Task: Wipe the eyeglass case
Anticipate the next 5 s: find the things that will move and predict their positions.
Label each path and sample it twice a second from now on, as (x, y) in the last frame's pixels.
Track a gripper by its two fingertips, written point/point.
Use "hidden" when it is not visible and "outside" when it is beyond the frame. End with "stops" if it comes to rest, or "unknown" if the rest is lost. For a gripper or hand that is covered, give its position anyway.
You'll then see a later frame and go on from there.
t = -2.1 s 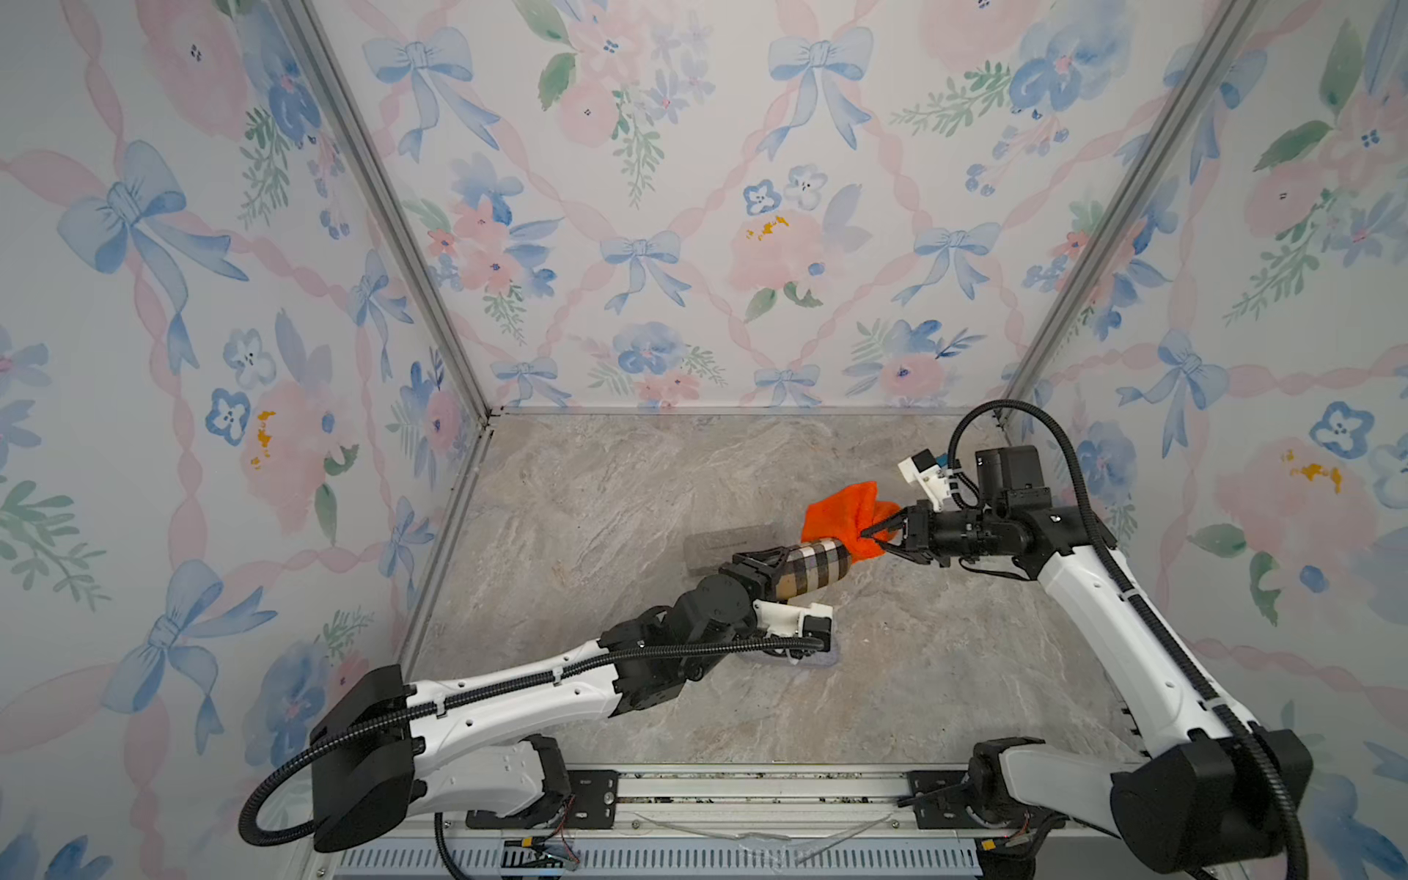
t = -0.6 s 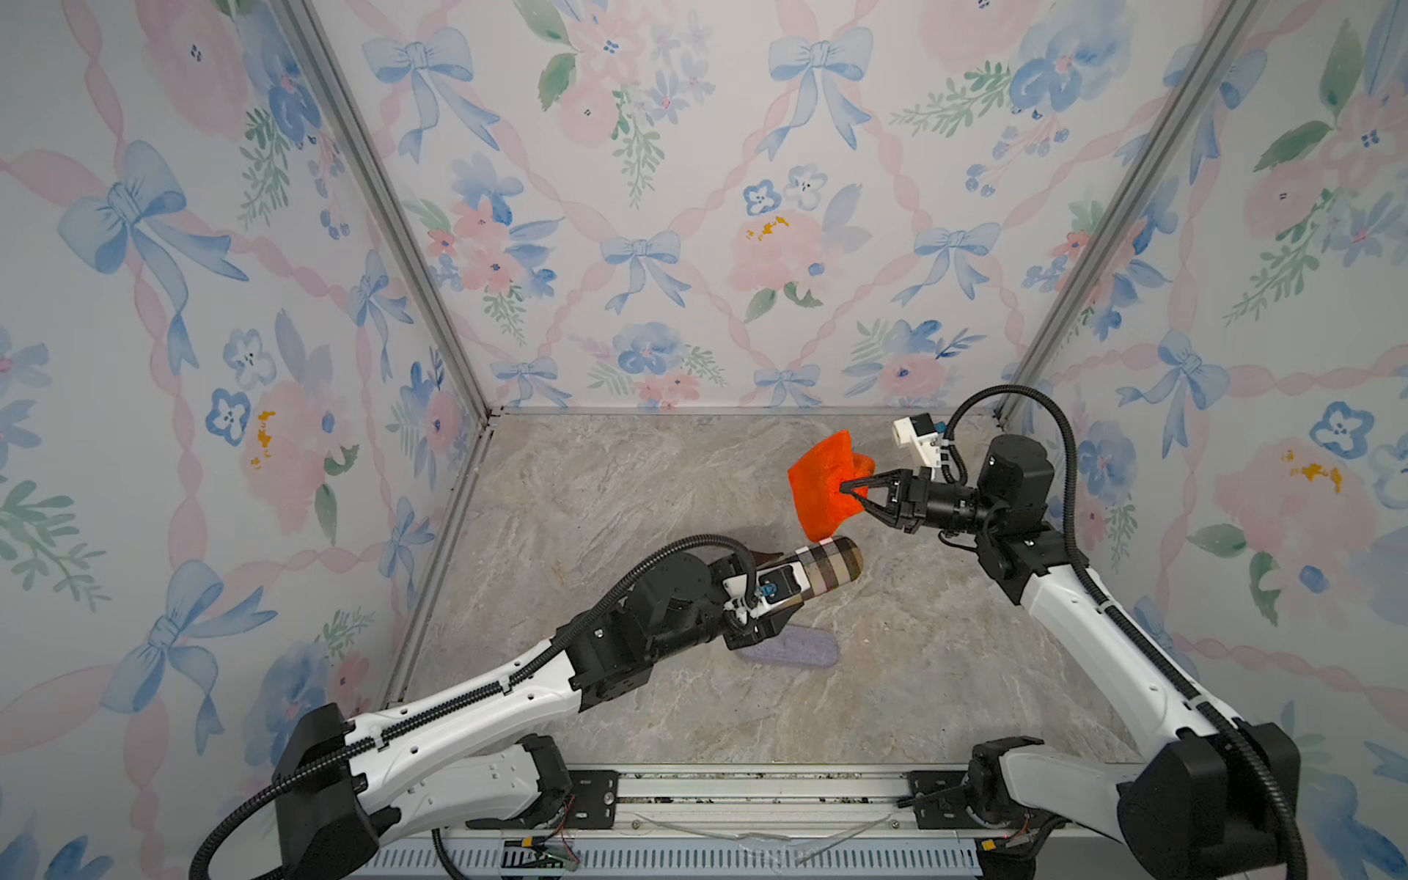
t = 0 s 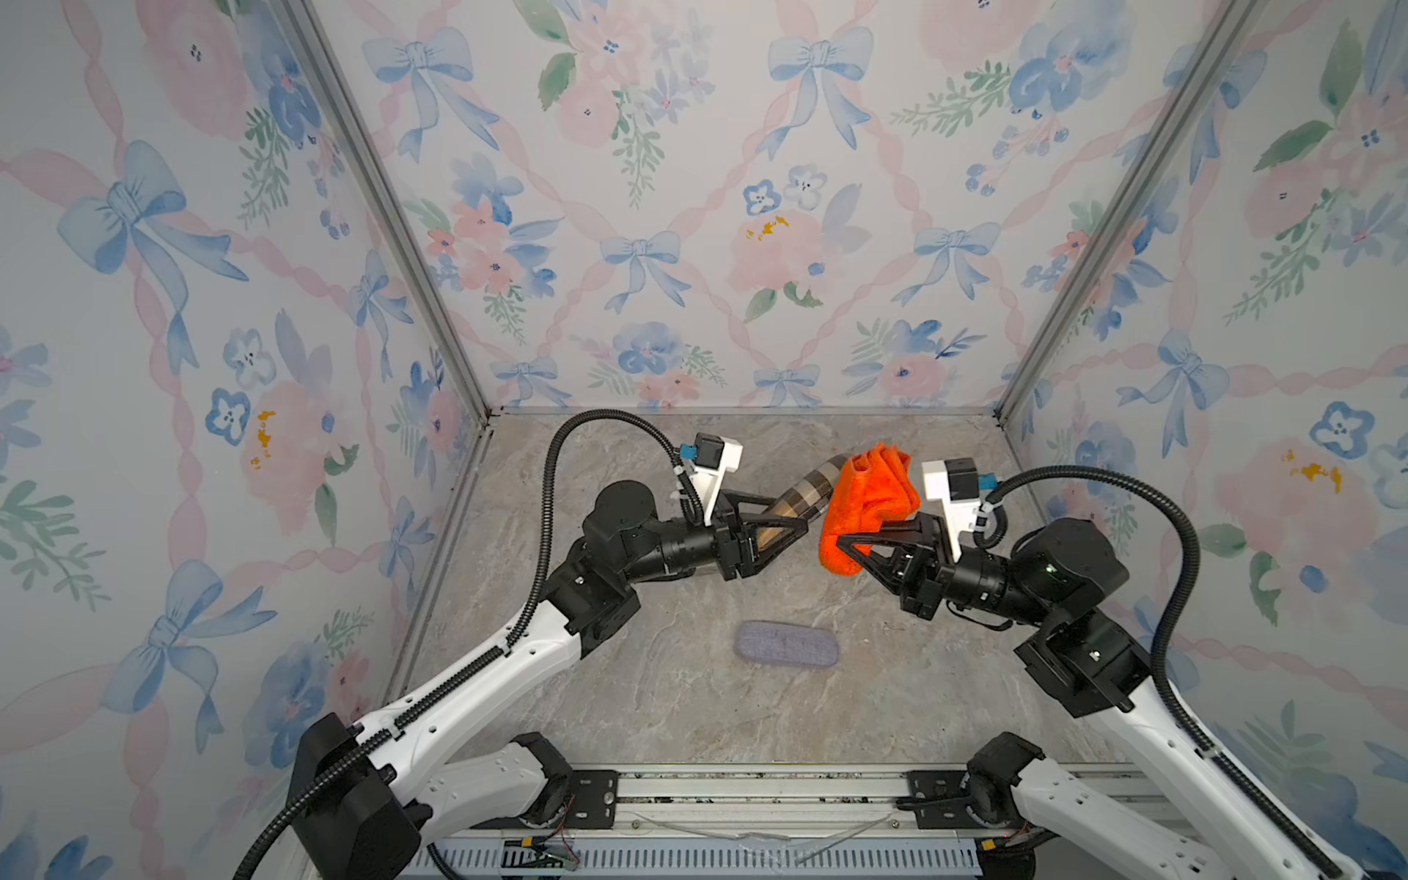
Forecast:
plaid eyeglass case: (801, 504) (807, 493) (807, 491) (807, 489) (806, 490) (802, 489) (791, 478) (792, 477) (803, 509) (836, 537) (847, 552)
orange cloth: (867, 506) (843, 495) (841, 507) (839, 519) (831, 519) (824, 518) (808, 537) (815, 516) (868, 433) (928, 460) (937, 504)
robot's left gripper: (787, 508)/(804, 525) (798, 508)/(807, 516) (809, 514)/(818, 513) (803, 509)/(811, 508) (809, 518)/(817, 516) (811, 516)/(819, 512) (783, 497)/(789, 491) (790, 495)/(795, 489) (796, 533)/(804, 525) (820, 544)/(849, 549) (828, 560)/(859, 566)
robot's right gripper: (837, 535)/(837, 533) (817, 514)/(818, 512) (820, 538)/(820, 535) (818, 529)/(818, 526) (846, 490)/(846, 487) (792, 559)/(792, 556) (799, 569)/(799, 566) (774, 544)/(774, 541) (854, 424)/(855, 422) (907, 467)/(908, 467) (919, 507)/(921, 507)

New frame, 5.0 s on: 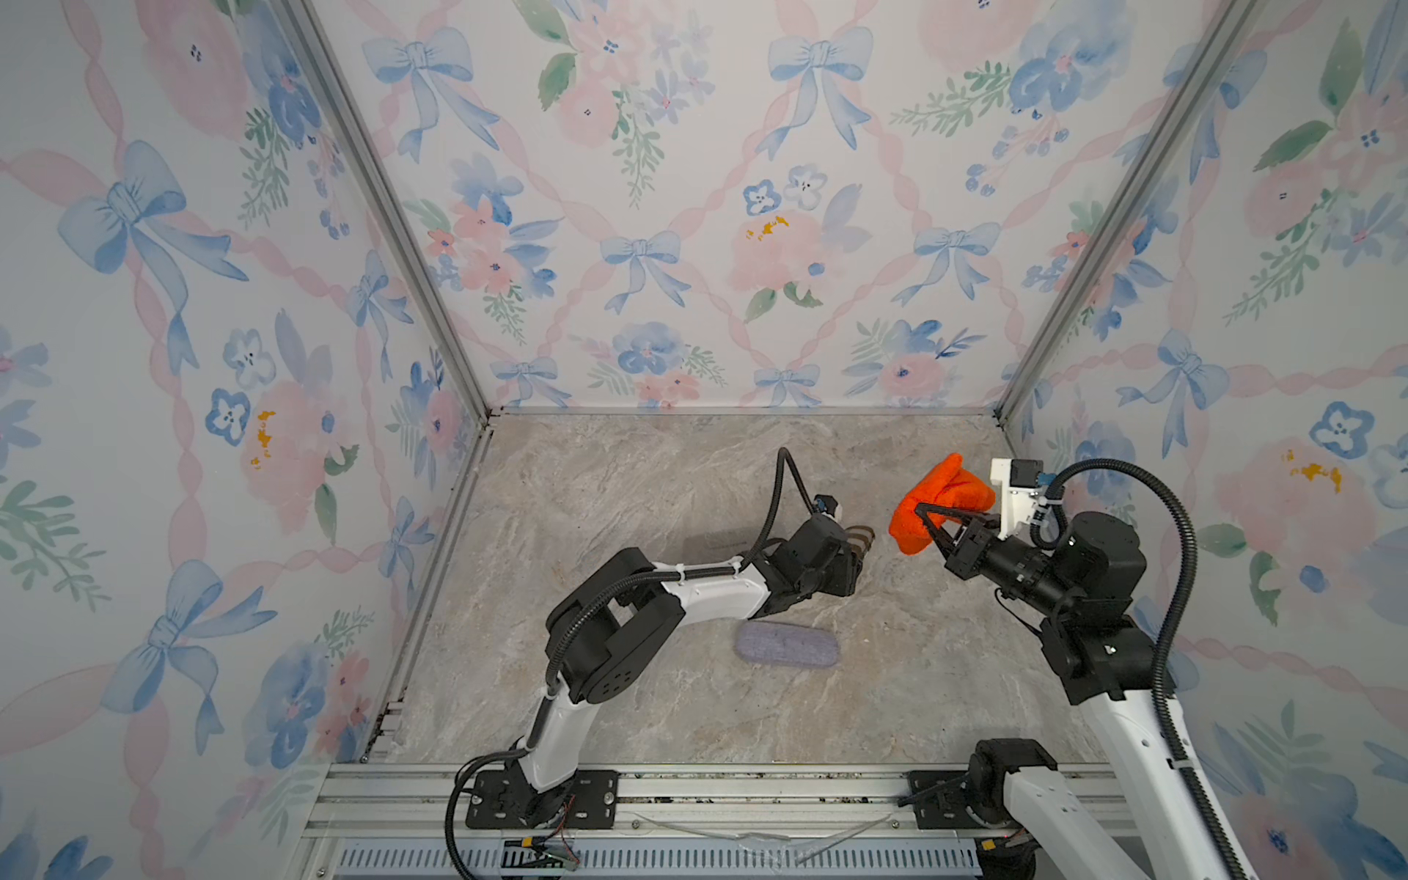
plaid eyeglass case: (847, 552) (851, 565) (861, 583) (871, 593) (875, 592) (871, 592) (871, 592) (871, 592) (873, 592) (884, 564) (873, 514)
orange cloth: (937, 504) (939, 510) (944, 517) (950, 521) (959, 521) (968, 521) (977, 521) (977, 521) (975, 520) (973, 521) (910, 523)
robot's left gripper: (828, 560)/(859, 566) (830, 575)/(863, 578) (829, 586)/(880, 582) (854, 606)/(899, 589) (856, 611)/(905, 608) (859, 545)/(874, 598) (855, 558)/(855, 606) (855, 571)/(854, 613) (858, 577)/(858, 608) (859, 570)/(863, 602) (842, 493)/(860, 523)
robot's right gripper: (919, 507)/(921, 507) (920, 514)/(921, 514) (921, 521)/(922, 521) (929, 525)/(931, 525) (947, 518)/(948, 518) (954, 516)/(955, 517) (968, 512)/(969, 513) (967, 512)/(968, 513) (966, 510)/(967, 511) (966, 514)/(967, 515) (890, 518)/(891, 519)

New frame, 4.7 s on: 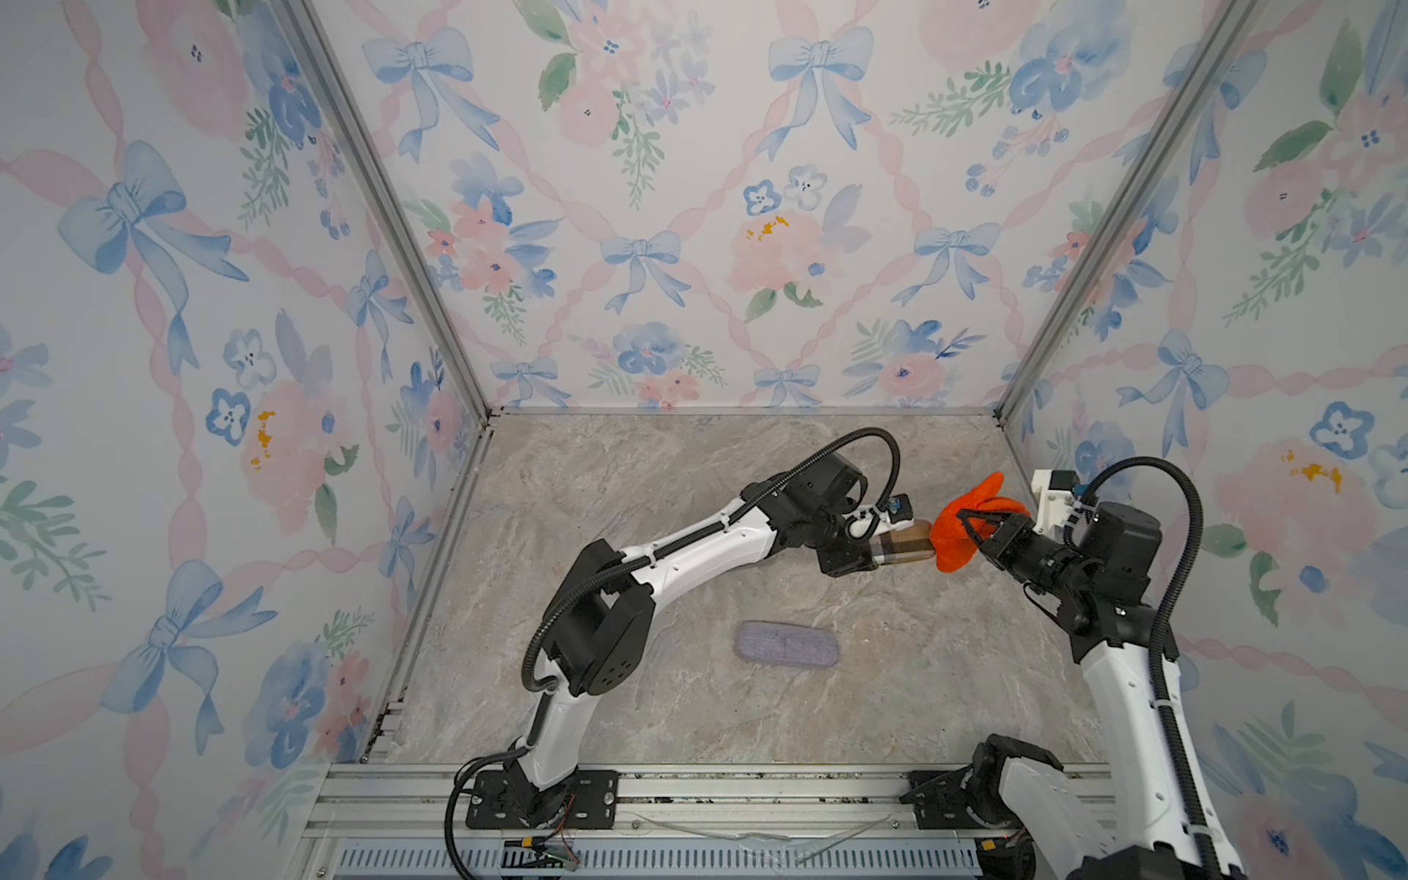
plaid eyeglass case: (891, 546) (864, 509) (852, 530) (843, 539) (833, 542) (824, 544) (817, 546) (812, 537) (814, 525) stops
orange cloth: (972, 521) (891, 524) (895, 524) (884, 518) (873, 510) (861, 503) (839, 498) (863, 494) (876, 514) (860, 526) (857, 518)
robot's left gripper: (863, 531)/(873, 565) (840, 512)/(859, 543) (825, 521)/(842, 558) (821, 527)/(838, 564) (806, 515)/(825, 551) (803, 530)/(813, 565) (798, 527)/(806, 561) (798, 527)/(807, 560) (772, 500)/(794, 534) (788, 525)/(810, 550) (792, 531)/(812, 553)
robot's right gripper: (958, 514)/(959, 515) (864, 517)/(865, 517) (854, 519)/(855, 520) (839, 524)/(840, 525) (896, 499)/(897, 500) (825, 466)/(826, 467) (855, 503)/(855, 504) (846, 507)/(847, 508) (892, 508)/(893, 508) (840, 532)/(841, 531) (814, 537)/(815, 536)

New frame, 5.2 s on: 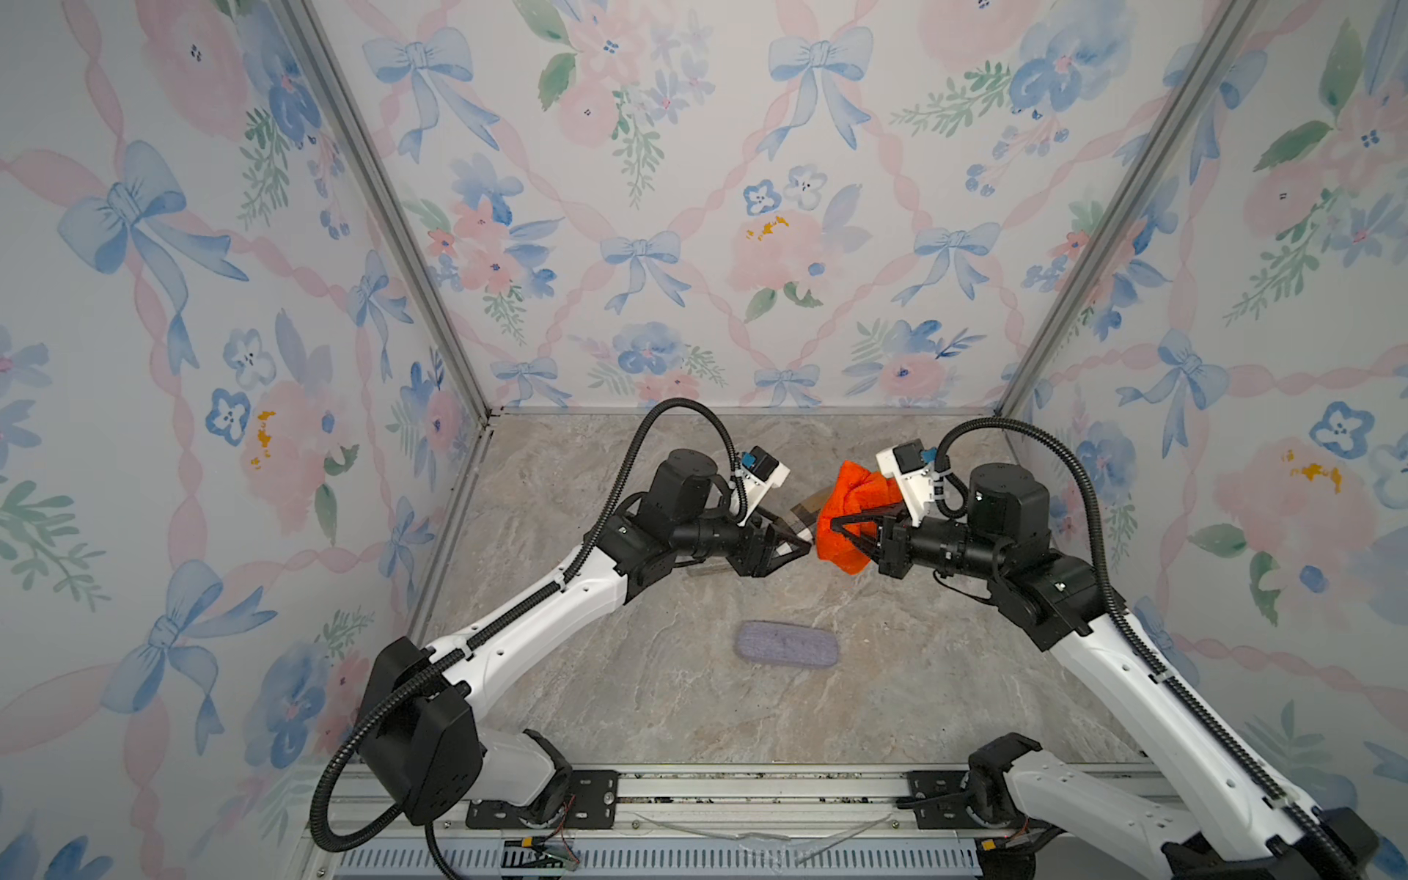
plaid eyeglass case: (807, 519) (809, 527) (810, 543) (807, 545) (805, 548) (803, 559) (799, 562) (779, 529) (791, 498) stops
orange cloth: (856, 515) (857, 511) (880, 477) (869, 481) (859, 485) (851, 492) (836, 493) (857, 498) (844, 518) (862, 488) (850, 495)
robot's left gripper: (787, 528)/(808, 549) (784, 533)/(803, 552) (781, 550)/(798, 573) (778, 547)/(795, 572) (767, 548)/(784, 571) (769, 554)/(785, 576) (776, 566)/(789, 591) (734, 541)/(751, 560) (768, 503)/(781, 512) (787, 526)/(801, 531) (790, 523)/(803, 528)
robot's right gripper: (833, 523)/(835, 522) (836, 526)/(838, 525) (861, 500)/(862, 499) (844, 506)/(844, 506) (857, 506)/(857, 506) (849, 511)/(849, 511) (817, 513)/(817, 513) (860, 513)/(860, 513) (843, 542)/(842, 540) (847, 500)/(847, 498) (816, 531)/(816, 529)

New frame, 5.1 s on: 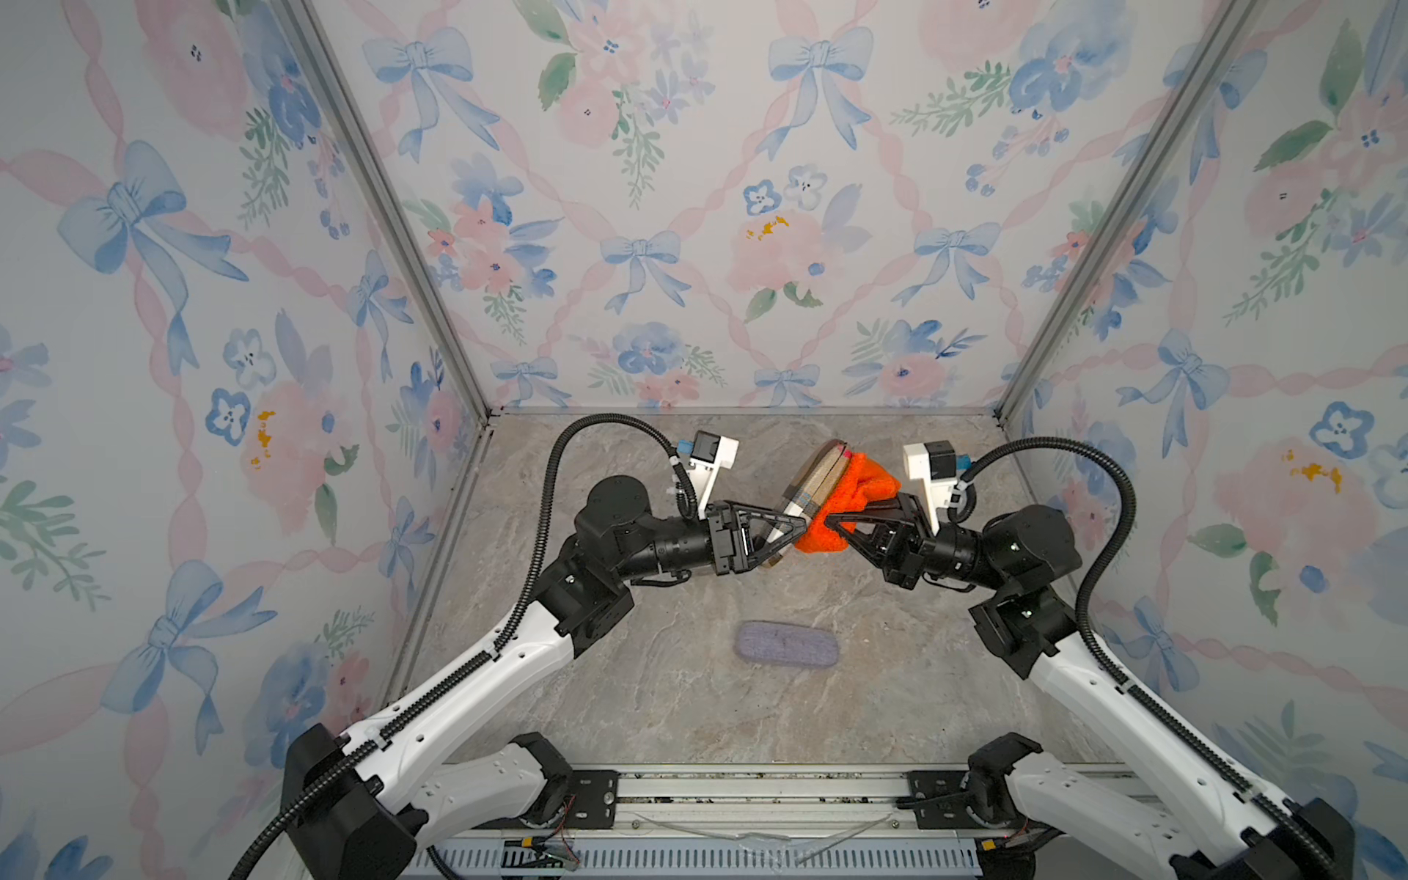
plaid eyeglass case: (801, 497) (795, 490) (796, 515) (805, 495) (826, 519) (847, 553) (855, 568) stops
orange cloth: (845, 499) (821, 525) (839, 460) (889, 442) (934, 471) (967, 501) (959, 510) (956, 514) (952, 505) (929, 481) (898, 458)
robot's left gripper: (791, 523)/(804, 528) (784, 518)/(796, 523) (784, 523)/(796, 528) (780, 508)/(801, 522) (815, 512)/(834, 538) (830, 541)/(836, 572) (845, 560)/(848, 591) (849, 555)/(854, 605) (844, 487)/(858, 544) (728, 445)/(767, 490) (706, 468)/(728, 517)
robot's right gripper: (828, 515)/(827, 513) (804, 534)/(804, 532) (830, 473)/(830, 472) (885, 434)/(886, 434) (910, 483)/(912, 483) (951, 506)/(953, 507) (945, 514)/(947, 515) (938, 514)/(940, 515) (943, 507)/(945, 508) (914, 492)/(916, 493) (883, 443)/(885, 444)

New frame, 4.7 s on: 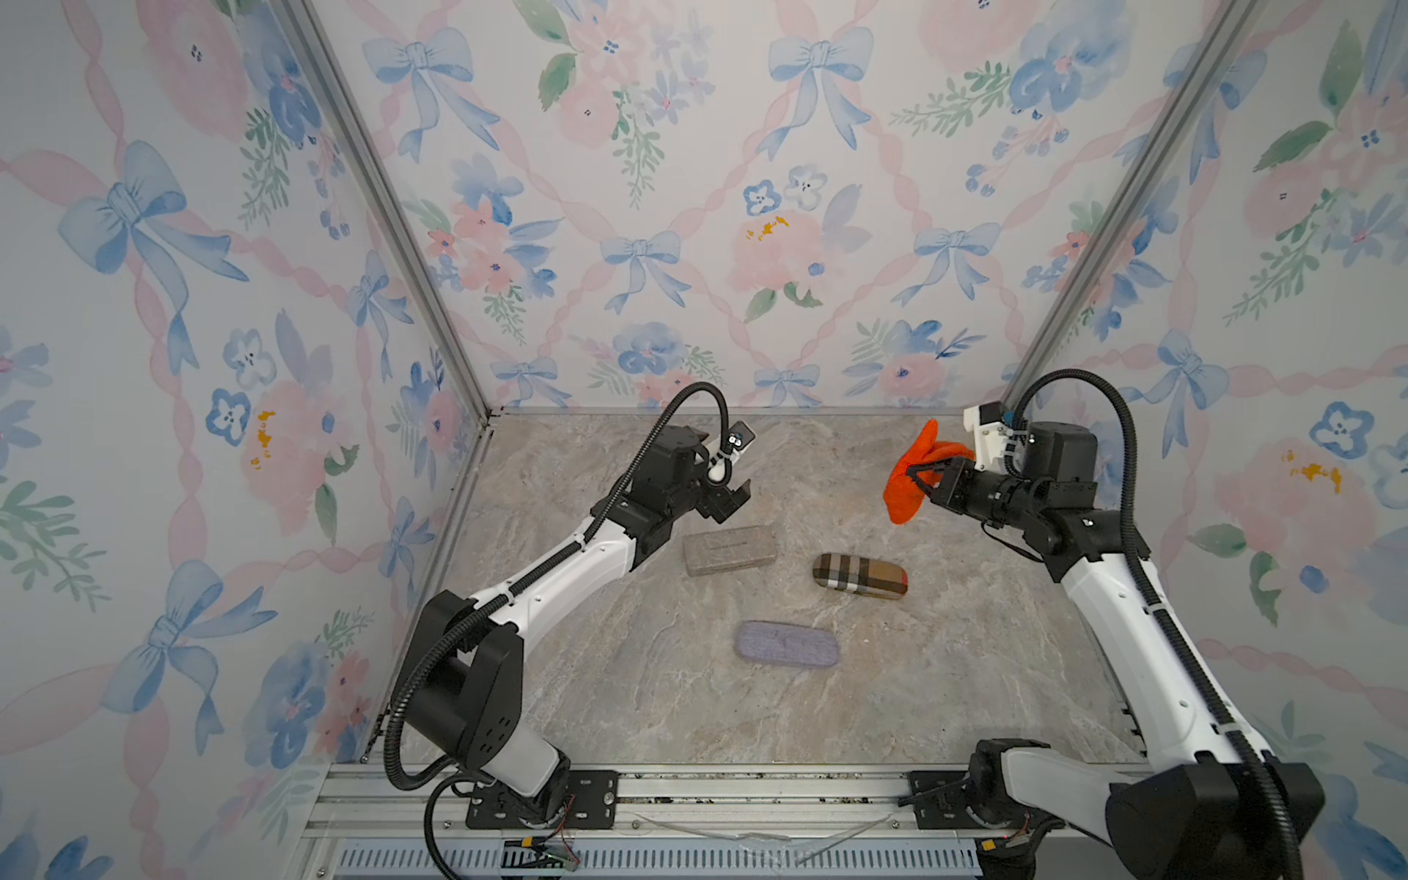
orange cloth: (920, 471) (884, 449) (878, 444) (877, 444) (873, 442) (869, 441) (869, 444) (858, 449) (819, 459) (795, 483) (798, 500)
grey rectangular eyeglass case: (730, 550) (730, 550) (730, 550) (730, 550) (730, 550) (732, 549) (737, 544) (750, 541) (773, 546) stops
robot's left gripper: (707, 438)/(746, 482) (706, 494)/(722, 539) (710, 514)/(723, 556) (716, 515)/(730, 556) (714, 529)/(727, 570) (705, 542)/(719, 579) (707, 545)/(719, 574) (723, 528)/(740, 561) (734, 550)/(756, 583) stops
robot's right gripper: (908, 470)/(909, 471) (873, 447)/(874, 447) (866, 441)/(868, 442) (864, 442)/(865, 442) (862, 439)/(863, 440) (858, 438)/(859, 439) (857, 439)/(858, 440) (850, 449)/(852, 450) (814, 452)/(816, 452) (781, 497)/(783, 497) (794, 511)/(796, 510)

